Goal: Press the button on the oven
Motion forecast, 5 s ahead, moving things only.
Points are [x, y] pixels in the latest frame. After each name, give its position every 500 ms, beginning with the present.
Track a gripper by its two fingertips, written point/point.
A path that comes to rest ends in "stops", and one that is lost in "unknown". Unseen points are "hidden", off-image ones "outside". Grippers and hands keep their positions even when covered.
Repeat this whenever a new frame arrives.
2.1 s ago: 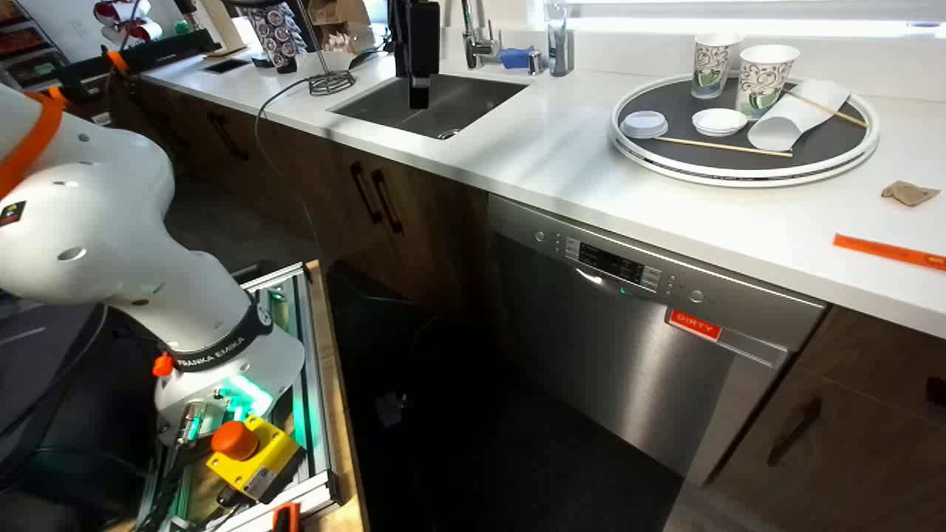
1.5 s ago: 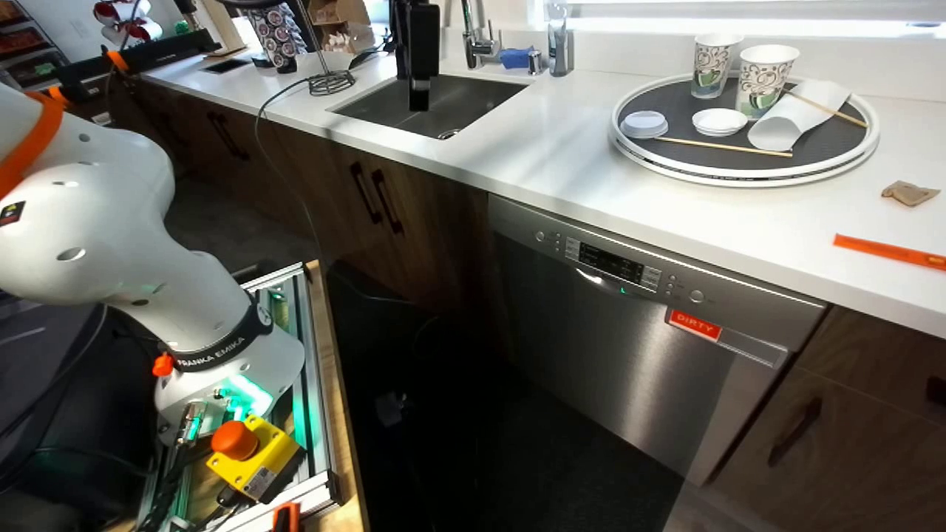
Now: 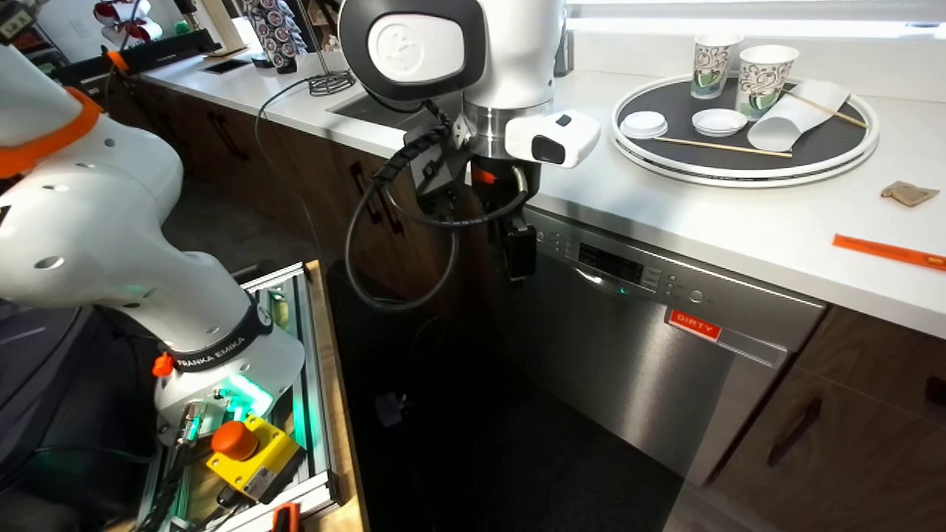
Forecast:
gripper: [515, 288]/[496, 246] [570, 290]/[527, 258] [582, 309]/[536, 277] [591, 310]/[544, 279] [612, 316]/[568, 284] [620, 310]/[603, 297] [628, 296]/[627, 295] [642, 285]/[641, 285] [647, 281]/[647, 281] stops

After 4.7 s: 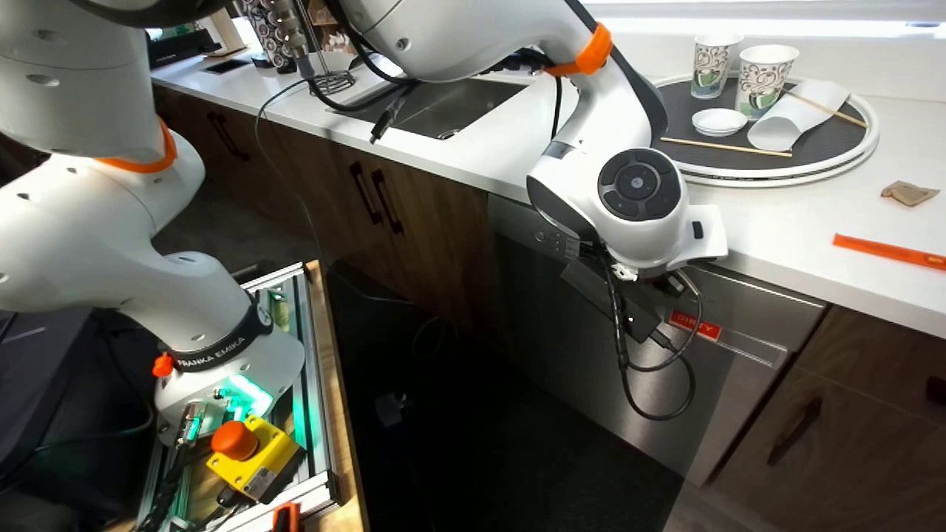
gripper: [647, 280]/[646, 280] [650, 280]/[649, 279] [651, 279]/[650, 279] [651, 278]/[650, 278] [651, 278]/[651, 277] [651, 278]/[651, 278] [658, 284]/[658, 284] [650, 311]/[650, 311] [658, 321]/[634, 307] [662, 322]/[609, 297] [653, 313]/[599, 289]

